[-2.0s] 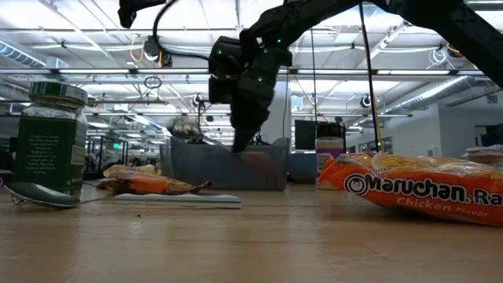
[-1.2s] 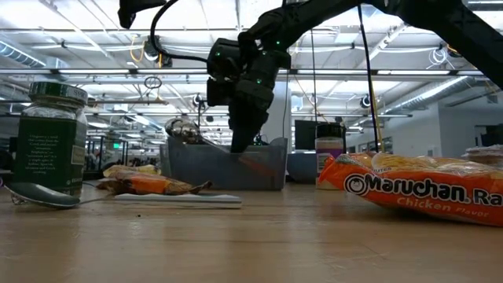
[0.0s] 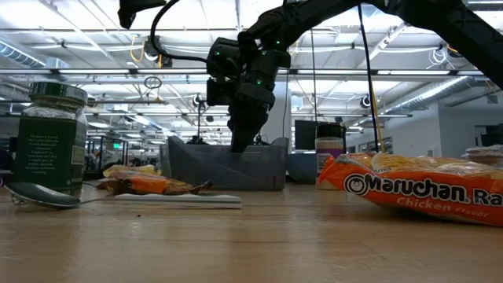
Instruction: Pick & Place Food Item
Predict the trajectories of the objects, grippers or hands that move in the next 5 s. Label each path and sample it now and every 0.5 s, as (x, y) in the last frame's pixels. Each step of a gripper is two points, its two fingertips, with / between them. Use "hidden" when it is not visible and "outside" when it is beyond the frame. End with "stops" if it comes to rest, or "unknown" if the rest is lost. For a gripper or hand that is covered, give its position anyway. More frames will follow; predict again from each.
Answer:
robot's left gripper: (166, 2)/outside (166, 3)/outside (166, 4)/outside (166, 4)/outside (166, 4)/outside outside outside outside outside outside outside
robot's right gripper: (237, 156)/(236, 159) (228, 153)/(229, 156) (222, 147)/(224, 150) (200, 62)/(204, 67) outside/(230, 2) (287, 2)/(287, 3) (320, 2)/(320, 2) (320, 15)/(320, 18) (320, 14)/(321, 24) (320, 8)/(321, 21) (320, 8)/(321, 21)

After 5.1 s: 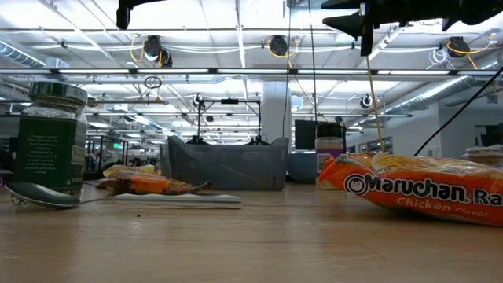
robot's left gripper: outside outside outside outside outside outside (191, 9)/outside stops
robot's right gripper: (320, 8)/(321, 21) (320, 10)/(321, 21) (320, 10)/(321, 21) (320, 10)/(321, 26) (320, 6)/(321, 26) (315, 1)/(315, 21) (295, 12)/(301, 30) (322, 75)/(329, 88) (343, 115)/(350, 127) (350, 131)/(356, 142) (336, 146)/(343, 154)

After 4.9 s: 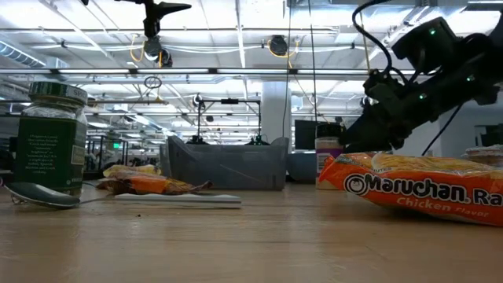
spice bottle with purple label: (329, 156) (329, 156) (327, 156) (325, 154) (319, 141) (312, 128) (305, 108) (291, 62) (278, 16) (277, 9) (277, 9)
robot's left gripper: (191, 6)/outside (191, 6)/outside (191, 6)/outside (191, 6)/outside (191, 6)/outside (191, 6)/outside (191, 6)/outside (205, 13)/outside (239, 6)/outside outside outside
robot's right gripper: (339, 145)/(346, 153) (327, 155)/(335, 163) (313, 164)/(324, 170) (319, 174)/(329, 179) (323, 177)/(330, 181) (317, 167)/(323, 171) (294, 124)/(298, 130) (278, 40)/(278, 57) (277, 4)/(273, 27) outside/(270, 20) outside/(270, 22)

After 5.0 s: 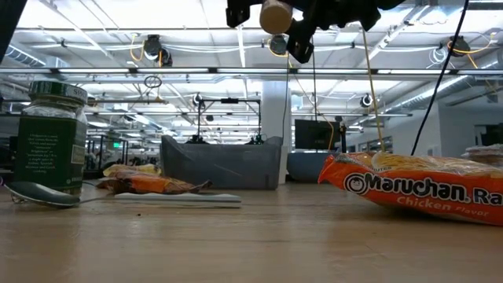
robot's left gripper: outside outside outside outside (281, 2)/outside (278, 7)/outside (282, 3)/outside outside outside outside (281, 4)/outside
robot's right gripper: outside/(270, 22) (273, 1)/(268, 23) (272, 2)/(268, 24) (270, 3)/(266, 25) outside/(264, 21) outside/(262, 18) outside/(262, 13) outside/(264, 15) outside/(263, 16) outside/(263, 27) outside/(267, 37)

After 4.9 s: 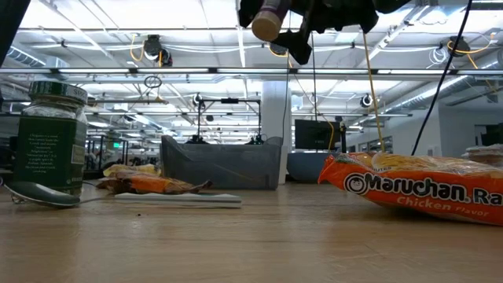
spice bottle with purple label: (271, 13) (252, 9) (223, 15) (220, 25) (213, 28) (205, 32) (196, 35) (182, 44) (180, 59) (192, 84) (197, 98)
robot's left gripper: (283, 4)/outside outside (228, 12)/outside (226, 20)/(229, 6) (243, 36)/(246, 20) (238, 41)/(240, 24) (197, 30)/(199, 13) (178, 38)/(180, 22) (181, 49)/(186, 37) (195, 76)/(202, 67) (201, 88)/(209, 80)
robot's right gripper: outside/(265, 37) (282, 18)/(280, 51) (288, 54)/(292, 78) (301, 68)/(307, 96) (308, 61)/(313, 90) (308, 60)/(313, 90) (307, 68)/(316, 94) (307, 74)/(318, 100) (303, 77)/(315, 103) (302, 72)/(313, 98) (302, 72)/(313, 99)

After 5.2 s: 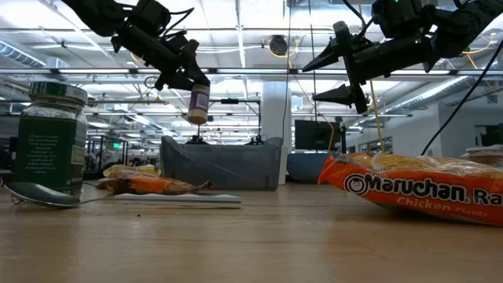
spice bottle with purple label: (199, 101) (196, 102) (205, 95) (212, 103) (213, 125) (215, 142) (216, 151) (216, 157) stops
robot's left gripper: (201, 90)/(209, 83) (198, 91)/(206, 86) (207, 83)/(215, 74) (207, 84)/(216, 78) (210, 112)/(221, 108) (216, 128)/(228, 124) (216, 139)/(227, 137) (214, 141)/(226, 139) (216, 143)/(228, 140) (214, 143)/(231, 139) (219, 131)/(234, 127)
robot's right gripper: (302, 72)/(313, 99) (302, 72)/(313, 99) (301, 58)/(307, 87) (300, 57)/(307, 86) (300, 58)/(307, 86) (302, 69)/(311, 97) (304, 75)/(313, 100) (304, 77)/(314, 103) stops

